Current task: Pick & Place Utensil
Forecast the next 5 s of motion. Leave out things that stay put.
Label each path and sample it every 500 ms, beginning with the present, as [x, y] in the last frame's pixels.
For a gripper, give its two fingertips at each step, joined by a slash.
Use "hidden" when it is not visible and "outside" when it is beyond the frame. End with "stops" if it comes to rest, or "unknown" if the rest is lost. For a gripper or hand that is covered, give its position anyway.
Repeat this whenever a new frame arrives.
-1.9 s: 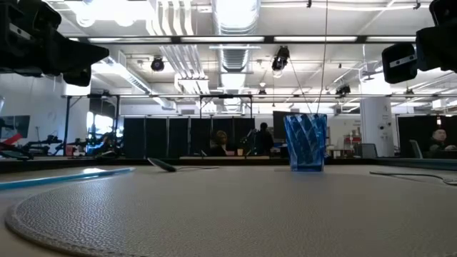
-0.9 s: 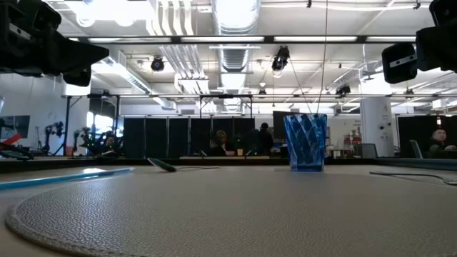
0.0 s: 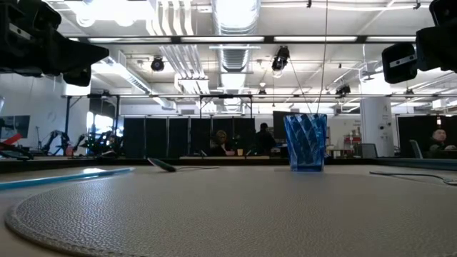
robot's right gripper: [420, 36]/[420, 36] [420, 36]/[420, 36] [420, 36]/[420, 36] [420, 36]/[420, 36] [420, 36]/[420, 36] [420, 36]/[420, 36] [420, 33]/[420, 33] [419, 3]/[418, 3] outside outside outside

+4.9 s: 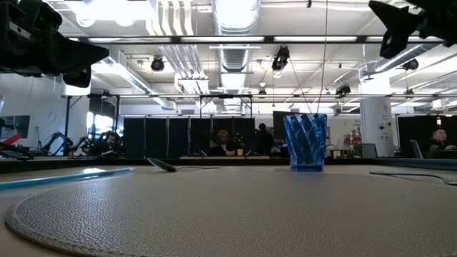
blue faceted cup: [306, 142] [306, 142] [306, 142] [306, 142] [306, 142] [306, 142] [306, 142] [310, 139] [318, 132] [326, 124] [347, 107]
robot's right gripper: outside/[369, 3] outside [357, 0]/[353, 10] [342, 26]/[339, 31] [320, 56]/[319, 60] [308, 89]/[304, 91] [304, 109]/[300, 109] [313, 123]/[309, 124] [318, 122]/[318, 122] [333, 101]/[333, 101] [376, 72]/[376, 72]

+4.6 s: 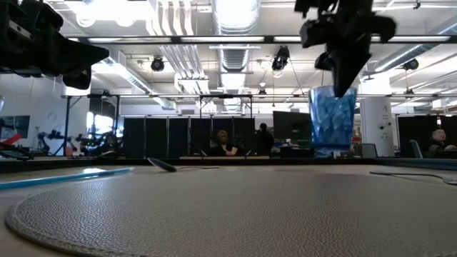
blue faceted cup: [332, 118] [350, 105] [341, 119] [331, 124] [322, 130] [315, 135] stops
robot's left gripper: [105, 61]/[105, 61] [105, 61]/[105, 61] [105, 61]/[105, 61] [105, 61]/[105, 61] [105, 63]/[105, 63] [105, 63]/[105, 63] [105, 63]/[105, 63] [105, 63]/[105, 63] [105, 63]/[105, 63] [107, 63]/[105, 62] [113, 53]/[106, 43]
robot's right gripper: [342, 95]/[341, 95] [369, 74]/[369, 74] [349, 97]/[348, 98] [340, 100]/[340, 100] [330, 100]/[330, 100] [323, 106]/[323, 106] [329, 105]/[328, 105] [332, 104]/[326, 105] [339, 94]/[323, 99] [342, 67]/[324, 75] [352, 11]/[335, 26]

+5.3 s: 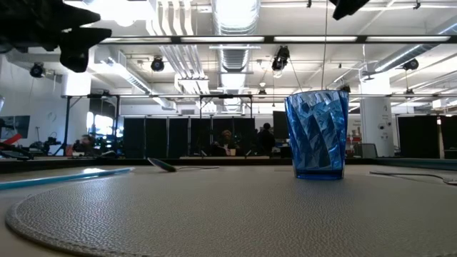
lavender bowl: [1, 104] [1, 104] [1, 104] [1, 104] [1, 104] [1, 104] [1, 104] [1, 103] [3, 106] [57, 83] [123, 52]
robot's left gripper: [112, 40]/[104, 27] [102, 38]/[93, 23] [87, 14]/outside outside [12, 25]/outside outside [0, 95]/outside outside outside [13, 88]/[12, 88] [149, 39]/[148, 39]
robot's right gripper: [351, 4]/[337, 19] [364, 33]/[352, 45] [367, 49]/[354, 59] [361, 41]/[349, 52] stops

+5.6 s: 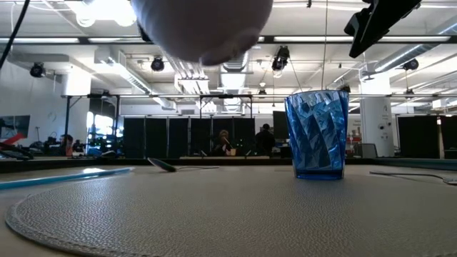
lavender bowl: [202, 16] [202, 21] [207, 48] [213, 78] [221, 113] [225, 134] [224, 136] stops
robot's left gripper: [195, 39]/[195, 38] [185, 44]/[185, 43] [188, 80]/[188, 80] [198, 109]/[199, 109] [204, 133]/[204, 133] [207, 133]/[207, 133] [205, 135]/[205, 135] [206, 136]/[208, 134] [213, 125]/[217, 120] [214, 82]/[216, 73] [205, 52]/[207, 46]
robot's right gripper: [363, 45]/[353, 57] [368, 45]/[357, 56] [372, 48]/[361, 58] [373, 49]/[362, 59] [375, 53]/[364, 63] [378, 59]/[367, 68] [378, 59]/[367, 68] [378, 59]/[367, 68] [378, 59]/[367, 68] [378, 58]/[370, 69] [388, 60]/[380, 71]

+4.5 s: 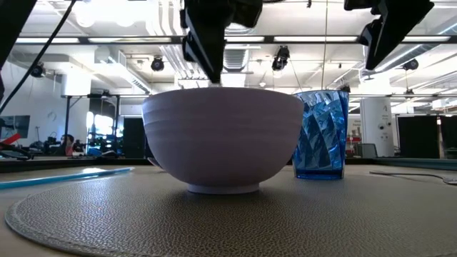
robot's left gripper: [214, 82]/[216, 73] [205, 52]/[207, 46] [184, 48]/[187, 43] [164, 56]/[166, 50] [153, 67]/[155, 62] [156, 63]/[158, 59] [156, 64]/[158, 59] [156, 64]/[158, 59] [156, 64]/[158, 59] [156, 64]/[157, 59] [154, 68]/[155, 64]
robot's right gripper: [378, 58]/[370, 69] [388, 60]/[380, 71] [403, 51]/[400, 65] [403, 50]/[409, 65] [396, 10]/[405, 30] [403, 23]/[417, 37] [413, 66]/[425, 70] [428, 102]/[440, 106] [430, 136]/[444, 137] [434, 166]/[447, 163] [436, 178]/[450, 175]

